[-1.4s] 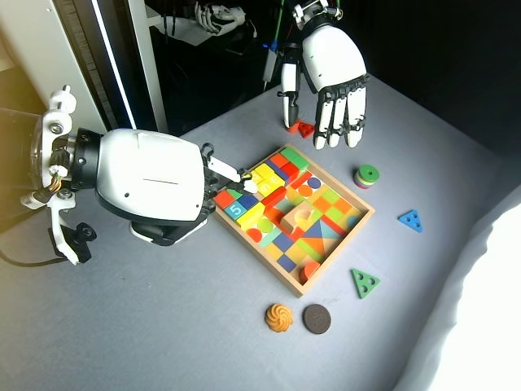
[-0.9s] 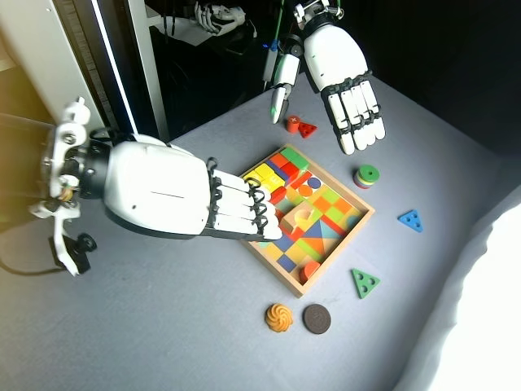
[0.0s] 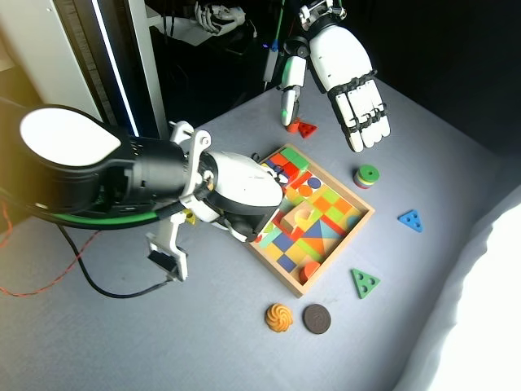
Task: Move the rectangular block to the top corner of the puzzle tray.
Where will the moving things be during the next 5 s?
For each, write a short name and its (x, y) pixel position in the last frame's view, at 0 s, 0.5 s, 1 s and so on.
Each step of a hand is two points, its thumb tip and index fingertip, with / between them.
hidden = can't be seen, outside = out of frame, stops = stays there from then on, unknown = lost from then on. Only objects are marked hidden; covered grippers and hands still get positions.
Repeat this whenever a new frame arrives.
wooden rectangular block with arch cutout: (297, 217) hidden hidden hidden hidden hidden hidden hidden (294, 240) (297, 250) (303, 257)
left white robot hand: (252, 200)/(285, 188) (266, 214)/(296, 198) (282, 227)/(304, 209) (283, 226)/(301, 208) (284, 225)/(301, 208) (284, 224)/(300, 209) (284, 226)/(300, 211) (281, 236)/(298, 221) (281, 247)/(297, 231) (284, 258)/(298, 240) (290, 266)/(301, 248)

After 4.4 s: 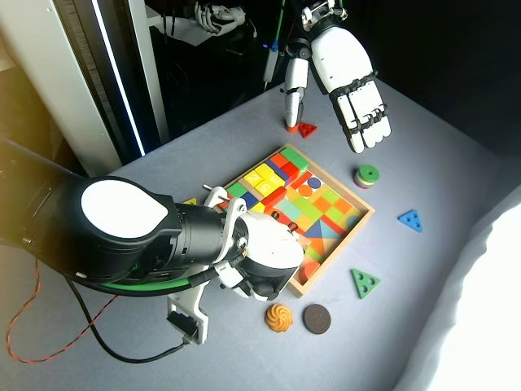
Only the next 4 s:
wooden rectangular block with arch cutout: (296, 248) (302, 256) (306, 260) (308, 263) (309, 264) hidden hidden hidden hidden
left white robot hand: (282, 257)/(297, 239) (289, 264)/(301, 247) (293, 270)/(304, 253) (295, 272)/(305, 256) (291, 276)/(302, 260) (294, 272)/(316, 256) (299, 270)/(330, 253) (302, 273)/(336, 253) (304, 275)/(341, 253)

